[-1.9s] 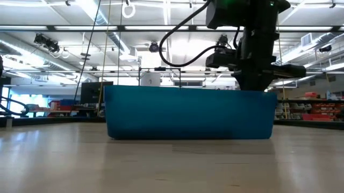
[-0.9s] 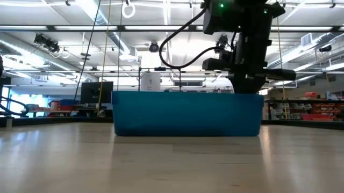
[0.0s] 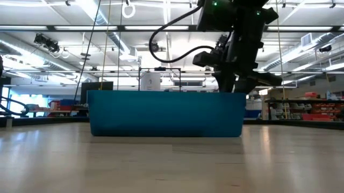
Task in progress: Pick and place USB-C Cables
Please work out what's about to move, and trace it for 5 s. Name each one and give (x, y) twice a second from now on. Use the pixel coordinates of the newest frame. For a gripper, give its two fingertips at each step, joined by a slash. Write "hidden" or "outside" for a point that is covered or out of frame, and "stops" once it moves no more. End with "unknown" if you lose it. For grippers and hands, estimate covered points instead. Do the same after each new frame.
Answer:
blue plastic bin: (167, 114) (171, 114) stops
robot's left gripper: outside outside outside outside outside outside outside outside outside outside (83, 15)/(77, 7)
robot's right gripper: (222, 108)/(230, 110) (218, 91)/(225, 93) (200, 62)/(200, 63) (190, 101)/(190, 101) (207, 112)/(207, 112) (208, 46)/(208, 46) outside outside outside outside outside

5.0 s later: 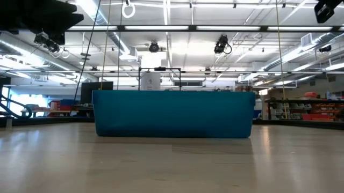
robot's left gripper: (83, 15)/(77, 7) (84, 27)/(79, 20) (84, 28)/(79, 20) (87, 34)/(83, 27) (92, 46)/(91, 41) (96, 53)/(93, 48) (98, 56)/(94, 50) (98, 52)/(95, 44) (98, 51)/(95, 45) (96, 56)/(96, 56) (97, 56)/(96, 55)
robot's right gripper: outside outside/(293, 0) (268, 22)/(267, 22) (267, 46)/(266, 46) (270, 56)/(270, 57) (267, 50)/(267, 50) (268, 56)/(268, 56) (268, 55)/(268, 56) (268, 56)/(268, 56) (269, 59)/(269, 59) (269, 59)/(268, 60)

